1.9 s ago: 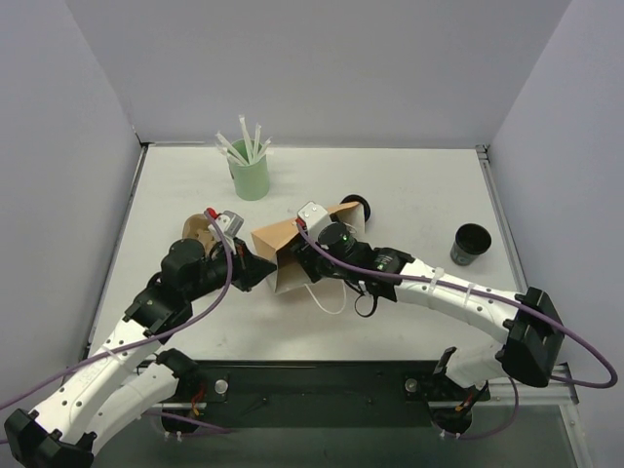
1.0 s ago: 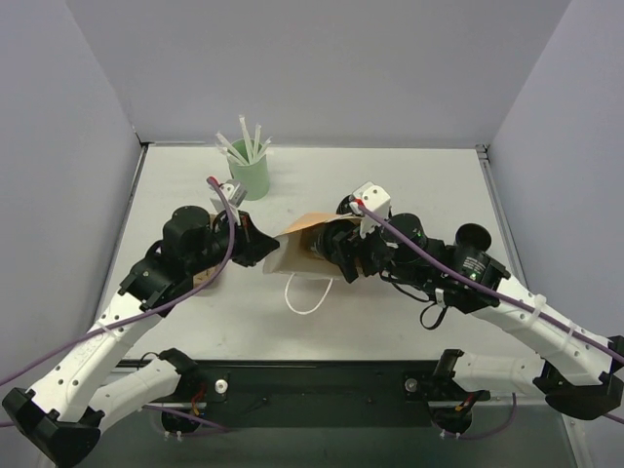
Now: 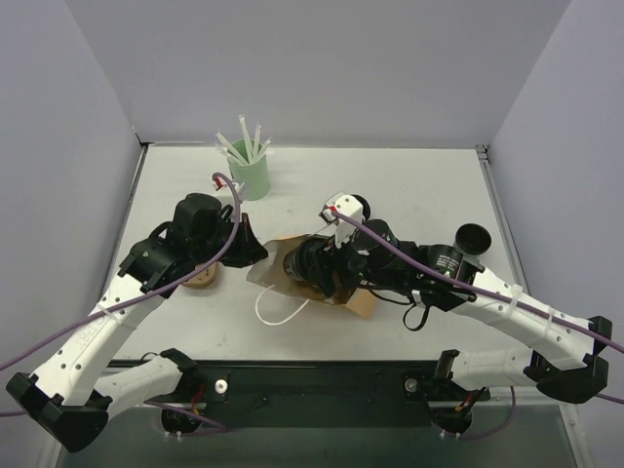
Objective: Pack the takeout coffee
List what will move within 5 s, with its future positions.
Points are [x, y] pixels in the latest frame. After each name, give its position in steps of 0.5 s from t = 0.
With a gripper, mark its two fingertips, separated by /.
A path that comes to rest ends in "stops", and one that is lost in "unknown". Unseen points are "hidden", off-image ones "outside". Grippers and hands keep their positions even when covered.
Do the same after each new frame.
brown paper bag: [314, 275] [313, 274] [312, 272] [309, 268] [291, 260] [274, 252] stops
black lidded coffee cup: [304, 261] [302, 264] [302, 262] [305, 251] [332, 210] [384, 237] [394, 269] [391, 284] [390, 290] stops
cardboard cup carrier: hidden hidden [308, 274] [307, 273] [294, 271] [277, 265] stops
robot's left gripper: [265, 252]/[265, 252] [263, 247]/[263, 247] [267, 248]/[267, 248] [263, 247]/[263, 247] [239, 243]/[239, 243] [216, 248]/[216, 248] [216, 248]/[216, 248] [220, 251]/[220, 251] stops
robot's right gripper: [311, 273]/[331, 256] [308, 273]/[327, 254] [306, 288]/[320, 265] [309, 268]/[325, 244] [338, 224]/[363, 207] [396, 245]/[423, 242] [384, 286]/[408, 284] [375, 293]/[403, 293] [375, 287]/[408, 286] [378, 279]/[412, 278] [378, 278]/[411, 276]

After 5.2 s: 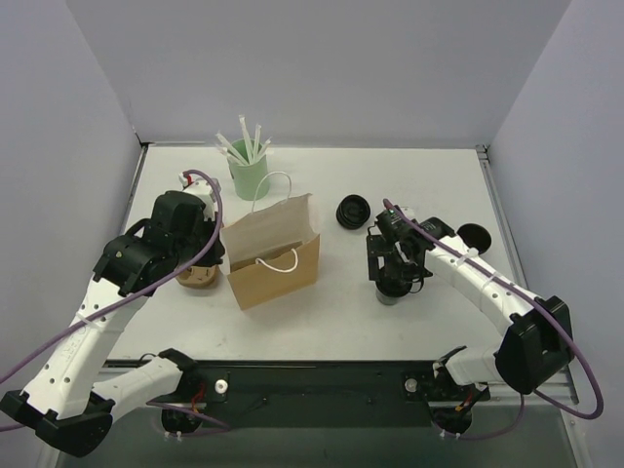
brown paper bag: [272, 252] [274, 251] [277, 250] [293, 251] [310, 256] [314, 259] [318, 262] [322, 261] [323, 262] [324, 269] [325, 274]
black lidded coffee cup: [392, 289] [393, 288] [394, 287] [396, 250] [390, 209] [360, 235] [331, 261] hidden hidden hidden hidden
cardboard cup carrier: [275, 265] [276, 264] [279, 263] [288, 262] [299, 261] [304, 260] [310, 258] hidden hidden hidden hidden
robot's left gripper: [222, 249]/[222, 249] [224, 248]/[224, 248] [227, 247]/[227, 247] [243, 243]/[243, 243] [259, 243]/[259, 243] [266, 242]/[266, 242] [275, 237]/[275, 237] [276, 243]/[276, 243] [279, 258]/[279, 258] [276, 267]/[276, 267] [278, 279]/[278, 279]
robot's right gripper: [377, 278]/[410, 276] [378, 276]/[407, 275] [382, 276]/[409, 275] [385, 260]/[411, 257] [391, 210]/[419, 200] [331, 240]/[350, 214] [320, 267]/[331, 237] [323, 288]/[327, 259] [325, 287]/[326, 259] [337, 292]/[338, 265] [343, 293]/[344, 267]

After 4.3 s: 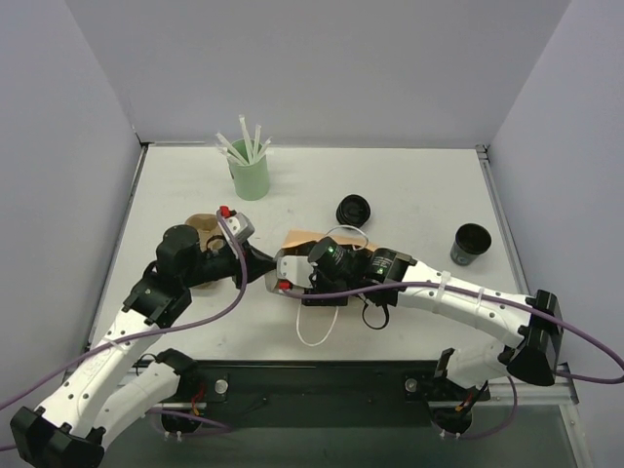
robot's left gripper: [278, 262]/[278, 262] [277, 275]/[277, 275] [278, 279]/[278, 279] stops
robot's right gripper: [327, 287]/[328, 259] [343, 295]/[344, 268] [342, 286]/[343, 260] [338, 279]/[339, 254] [342, 282]/[342, 258] [339, 278]/[340, 254] [336, 274]/[336, 250] [337, 272]/[335, 248] [334, 269]/[332, 245] [330, 265]/[329, 241] [324, 260]/[322, 238]

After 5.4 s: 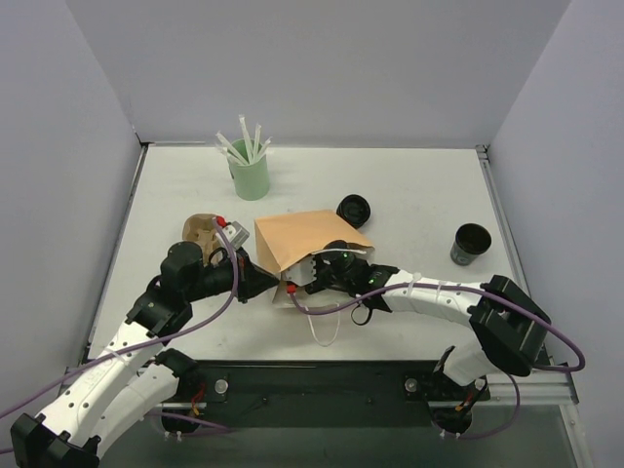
brown paper bag: [313, 257] [314, 258] [321, 265] [327, 270] [329, 271] [328, 263] [327, 255] [332, 241] stops
robot's left gripper: [279, 279]/[279, 279] [279, 274]/[279, 274] [280, 272]/[280, 272] [282, 266]/[282, 266] [283, 263]/[283, 263] [282, 254]/[282, 254] [278, 237]/[285, 238] [259, 213]/[278, 214] [221, 170]/[241, 168] [219, 147]/[233, 143] [225, 151]/[237, 147]
robot's right gripper: [321, 260]/[320, 234] [324, 264]/[323, 233] [330, 272]/[327, 241] [333, 282]/[331, 250] [333, 282]/[334, 251] [327, 275]/[333, 245] [325, 257]/[336, 227] [318, 245]/[333, 216] [328, 218]/[353, 193] [363, 235]/[399, 212] [341, 229]/[378, 208]

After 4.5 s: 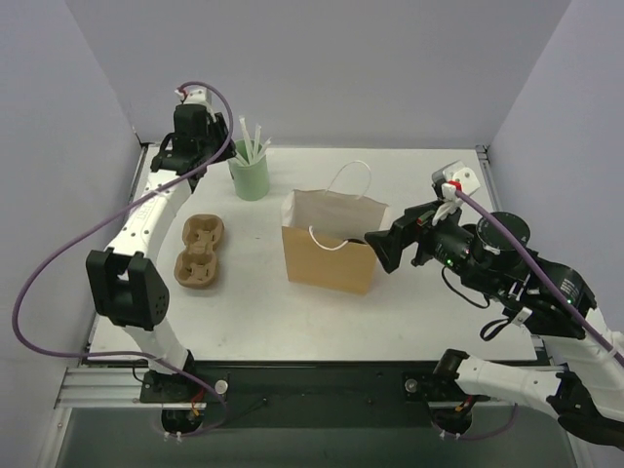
white wrapped straw: [237, 161] [237, 161] [237, 161] [237, 161] [238, 159] [251, 142] [274, 141] [290, 191] [306, 214] hidden hidden
robot's left gripper: [219, 147]/[234, 144] [225, 151]/[237, 147] [223, 148]/[234, 145] [225, 152]/[232, 150] [230, 154]/[231, 154] [243, 127]/[243, 127] [248, 112]/[249, 112] [259, 186]/[259, 186] [279, 193]/[292, 193] [260, 181]/[289, 189] [251, 194]/[278, 211]
robot's right gripper: [363, 234]/[399, 211] [342, 229]/[379, 207] [344, 227]/[381, 203] [346, 227]/[383, 201] [349, 226]/[386, 199] [360, 227]/[398, 199] [389, 221]/[430, 194] [403, 219]/[446, 192] [409, 227]/[452, 207] [380, 228]/[421, 222] [362, 217]/[404, 214]

